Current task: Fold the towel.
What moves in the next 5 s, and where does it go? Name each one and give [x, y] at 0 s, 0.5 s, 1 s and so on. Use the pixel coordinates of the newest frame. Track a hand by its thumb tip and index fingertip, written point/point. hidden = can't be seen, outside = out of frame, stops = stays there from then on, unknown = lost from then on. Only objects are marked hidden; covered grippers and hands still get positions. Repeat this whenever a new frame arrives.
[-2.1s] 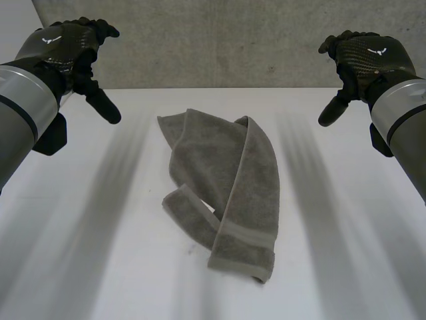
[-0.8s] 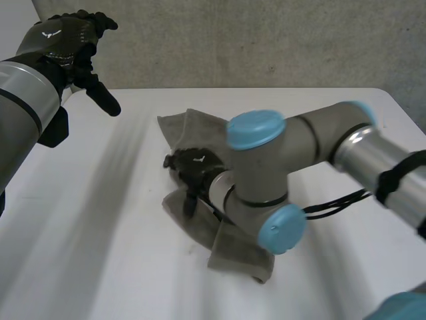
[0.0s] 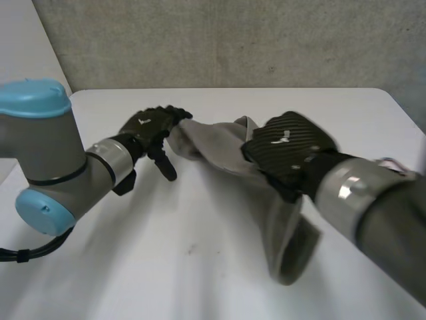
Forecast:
gray towel: [252, 180] [276, 191] [321, 188] [269, 160] [216, 131] [203, 105] [221, 171] [225, 176] [235, 170] [234, 165] [225, 161]
left hand: [172, 177]/[190, 116] [211, 203]/[232, 143] [188, 173]/[195, 155] [155, 112]/[162, 95] [122, 50]/[130, 35] [106, 120]/[112, 105] [124, 204]/[132, 188] [128, 201]/[138, 179] [135, 205]/[145, 169] [118, 191]/[126, 175] [75, 122]/[85, 102]
right hand: [261, 172]/[246, 155] [326, 191]/[307, 170] [387, 127]/[363, 97] [366, 84]/[347, 60] [344, 41]/[331, 23] [310, 112]/[298, 98] [323, 212]/[307, 193] [330, 219]/[318, 199] [374, 189]/[364, 173] [377, 183]/[367, 168] outside

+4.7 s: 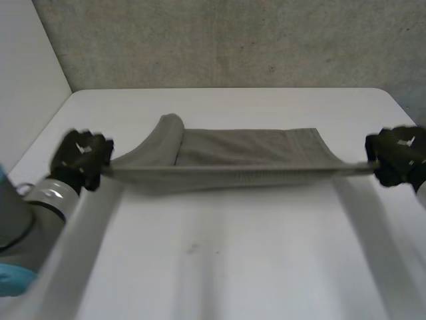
gray towel: [233, 159] [220, 163] [233, 30] [219, 137] [221, 156] [232, 187] [235, 186] [235, 175] [235, 173] [279, 182] [265, 185]
left hand: [99, 180]/[107, 165] [60, 83]/[71, 60] outside [117, 187]/[125, 173] [111, 198]/[119, 183] [92, 220]/[104, 205] [106, 200]/[121, 169] [129, 169]/[145, 119] [134, 184]/[148, 124] [133, 188]/[146, 125] [133, 190]/[146, 126]
right hand: [380, 175]/[371, 160] outside outside [329, 179]/[316, 161] [352, 180]/[340, 165] [389, 211]/[369, 195] [378, 202]/[358, 174] [355, 182]/[338, 139] [350, 189]/[335, 162] [408, 159]/[395, 136] [330, 169]/[315, 136]

